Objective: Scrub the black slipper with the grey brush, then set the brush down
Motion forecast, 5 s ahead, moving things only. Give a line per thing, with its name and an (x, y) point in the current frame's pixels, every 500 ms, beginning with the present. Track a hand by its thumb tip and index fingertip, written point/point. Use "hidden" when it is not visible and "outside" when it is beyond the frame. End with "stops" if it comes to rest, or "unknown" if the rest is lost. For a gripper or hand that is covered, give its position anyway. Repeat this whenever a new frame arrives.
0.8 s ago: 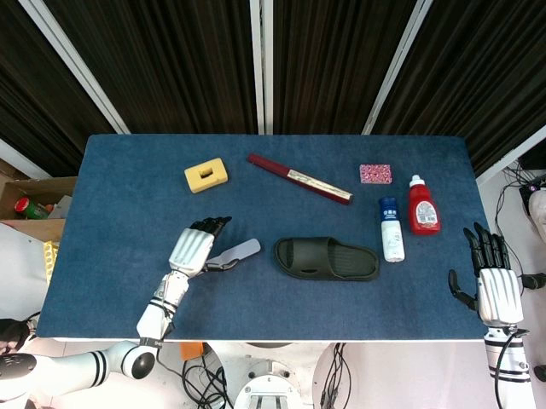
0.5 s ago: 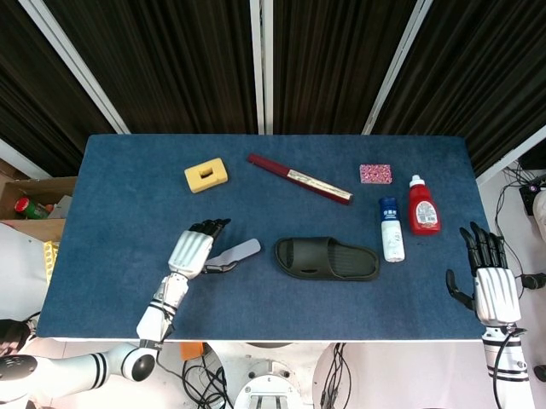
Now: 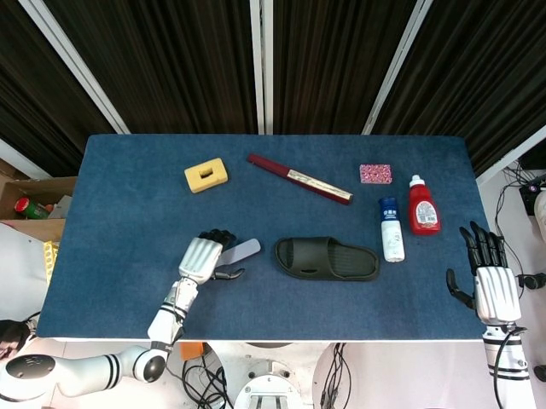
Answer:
grey brush: (225, 257) (225, 257) (225, 257) (225, 257) (209, 235) (207, 233) (214, 235) (254, 249) (279, 246) (279, 243) (265, 231)
left robot hand: (245, 270)/(235, 238) (241, 268)/(232, 238) (242, 267)/(233, 238) (235, 266)/(230, 239) (218, 244)/(218, 220) (216, 242)/(218, 220) (223, 245)/(226, 224) (259, 261)/(264, 239) (277, 257)/(288, 236) (277, 254)/(288, 236) (264, 240)/(273, 223)
right robot hand: (450, 269)/(461, 227) (450, 270)/(460, 228) (450, 270)/(460, 229) (450, 271)/(460, 230) (450, 272)/(461, 231) (436, 272)/(442, 232) (415, 275)/(414, 240) (373, 286)/(357, 266) (365, 289)/(349, 272) stops

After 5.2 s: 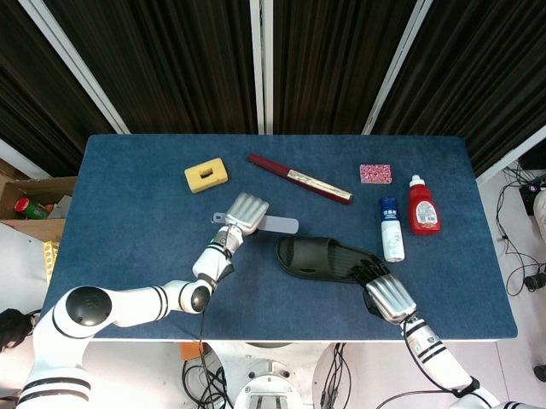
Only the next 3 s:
grey brush: (257, 222) (276, 243) (255, 232) (214, 224) (189, 238) (213, 256) (228, 236)
left robot hand: (257, 232)/(265, 216) (273, 253)/(284, 235) (253, 240)/(264, 223) (217, 235)/(222, 215) (192, 249)/(197, 227) (206, 258)/(207, 216) (177, 245)/(162, 191)
right robot hand: (365, 291)/(350, 273) (366, 290)/(351, 272) (368, 288)/(352, 271) (370, 282)/(357, 253) (392, 267)/(392, 229) (404, 261)/(409, 224) (411, 268)/(416, 230)

